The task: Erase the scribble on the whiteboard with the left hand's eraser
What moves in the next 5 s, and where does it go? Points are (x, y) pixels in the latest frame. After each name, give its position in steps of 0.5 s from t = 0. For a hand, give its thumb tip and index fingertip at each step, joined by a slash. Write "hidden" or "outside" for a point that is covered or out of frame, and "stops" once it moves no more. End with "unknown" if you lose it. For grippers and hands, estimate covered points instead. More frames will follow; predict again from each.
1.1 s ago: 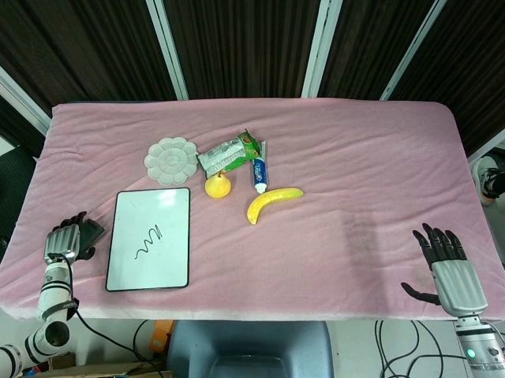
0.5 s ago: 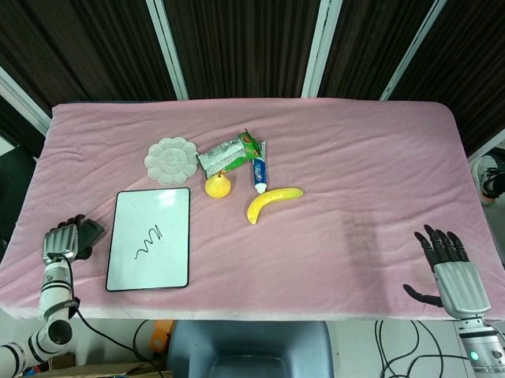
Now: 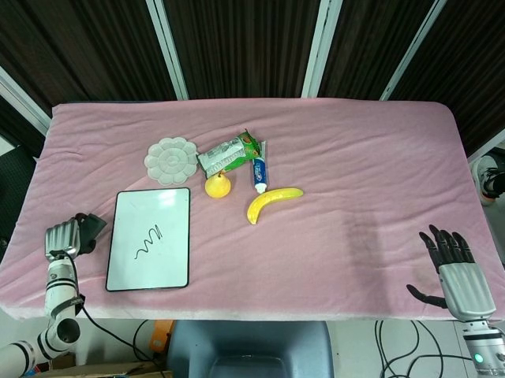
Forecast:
black whiteboard eraser: (87, 233) (124, 241) (140, 254) (133, 244) (142, 242) (152, 238) (145, 230) (122, 223) (108, 224) (105, 227) (103, 227)
left robot hand: (94, 240)/(83, 213) (128, 251)/(122, 223) (141, 264)/(140, 236) (136, 254)/(133, 227) (145, 252)/(142, 225) (154, 248)/(151, 221) (148, 239)/(144, 211) (127, 232)/(119, 204) (114, 232)/(104, 204) (108, 239)/(100, 207) (104, 249)/(100, 208)

